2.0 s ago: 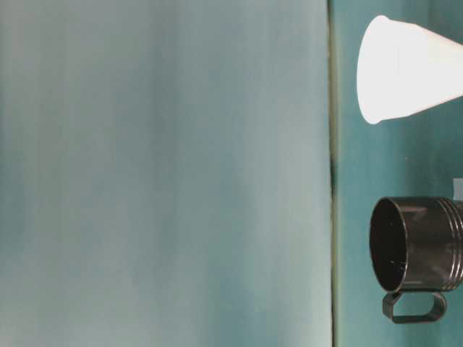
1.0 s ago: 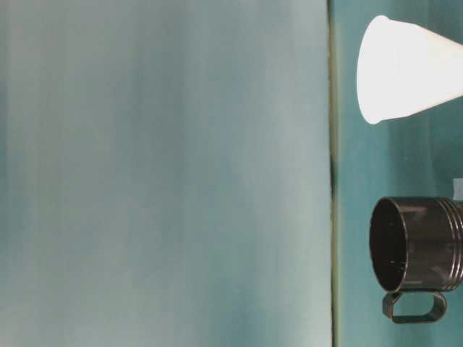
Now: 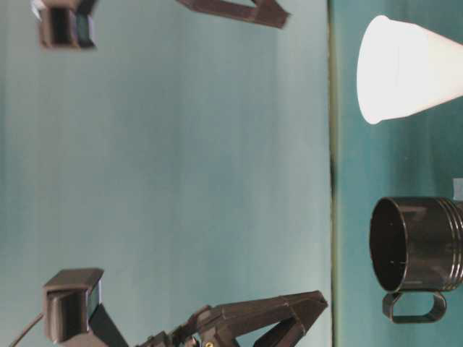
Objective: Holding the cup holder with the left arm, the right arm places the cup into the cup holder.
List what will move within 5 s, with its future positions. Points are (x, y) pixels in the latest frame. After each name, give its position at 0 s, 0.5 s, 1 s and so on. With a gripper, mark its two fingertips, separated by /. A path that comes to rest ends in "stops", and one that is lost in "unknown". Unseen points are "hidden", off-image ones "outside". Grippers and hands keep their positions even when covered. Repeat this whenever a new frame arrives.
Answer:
white paper cup: (411, 70) (411, 70) (411, 70) (411, 70) (411, 70) (411, 70) (411, 70) (411, 69) (397, 68) (331, 75) (265, 81)
black metal cup holder: (421, 249) (421, 249) (421, 249) (421, 249) (421, 249) (421, 249) (421, 249) (420, 248) (413, 242) (387, 219) (361, 196)
left gripper: (326, 303)/(322, 296) (332, 305)/(328, 298) (337, 314)/(331, 305) (404, 323)/(374, 303) (444, 325)/(402, 301) (445, 318)/(409, 299) (445, 311)/(415, 298) (441, 306)/(423, 298) (430, 297)/(423, 293) (402, 272)/(396, 268) (374, 248)/(368, 243)
right gripper: (285, 20)/(283, 22) (325, 42)/(323, 43) (331, 48)/(326, 52) (356, 58)/(349, 60) (375, 64)/(366, 65) (386, 64)/(375, 66) (396, 64)/(384, 66) (398, 67)/(389, 68) (380, 70)/(376, 70) (308, 71)/(304, 72) (235, 73)/(232, 74)

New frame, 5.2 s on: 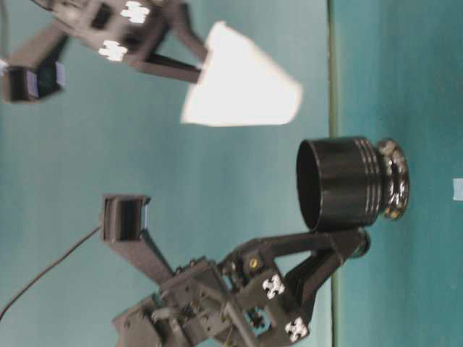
white paper cup: (240, 84) (214, 86) (188, 89) (250, 119) (318, 121) (323, 125) (327, 128) (321, 127) (332, 129) (332, 129) (345, 130)
black metal cup holder: (351, 188) (351, 160) (352, 133) (353, 133) (360, 132) (365, 136) (368, 139) (359, 133) (374, 137) (374, 137) (387, 138)
left gripper: (363, 239)/(358, 234) (362, 211)/(357, 207) (360, 184)/(356, 181) (362, 184)/(357, 181) (367, 184)/(362, 181) (370, 189)/(365, 185) (372, 192)/(367, 189) (364, 185)/(360, 182) (376, 192)/(371, 188) (376, 192)/(371, 188) (390, 192)/(385, 189)
right gripper: (208, 73)/(205, 74) (184, 70)/(181, 73) (159, 68)/(156, 71) (223, 102)/(220, 104) (288, 116)/(285, 114) (294, 120)/(291, 118) (299, 123)/(295, 120) (296, 137)/(282, 103) (279, 125)/(282, 105) (263, 118)/(269, 99) (261, 114)/(266, 94)

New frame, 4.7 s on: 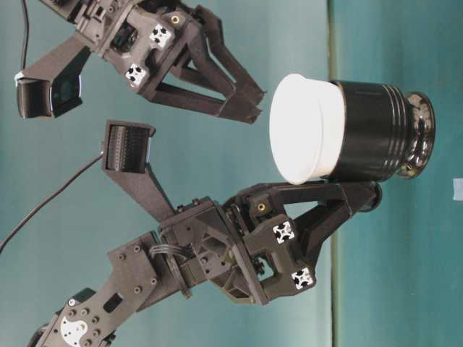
white paper cup: (332, 129) (353, 130) (375, 131) (387, 132) (391, 134) stops
black metal cup holder: (374, 137) (396, 138) (419, 139) (429, 139) stops
left gripper: (376, 192)/(371, 188) (400, 193)/(395, 189) (425, 194)/(419, 191) (438, 195)/(432, 191) (444, 196)/(436, 192) (457, 201)/(410, 194) (460, 202)/(400, 194) (430, 212)/(385, 203) (410, 222)/(372, 212) (405, 227)/(367, 216) (405, 227)/(367, 216)
right gripper: (257, 117)/(263, 97) (263, 112)/(268, 92) (270, 107)/(274, 88) (271, 106)/(275, 87) (271, 106)/(275, 87) (271, 106)/(275, 87) (273, 105)/(277, 85) stops

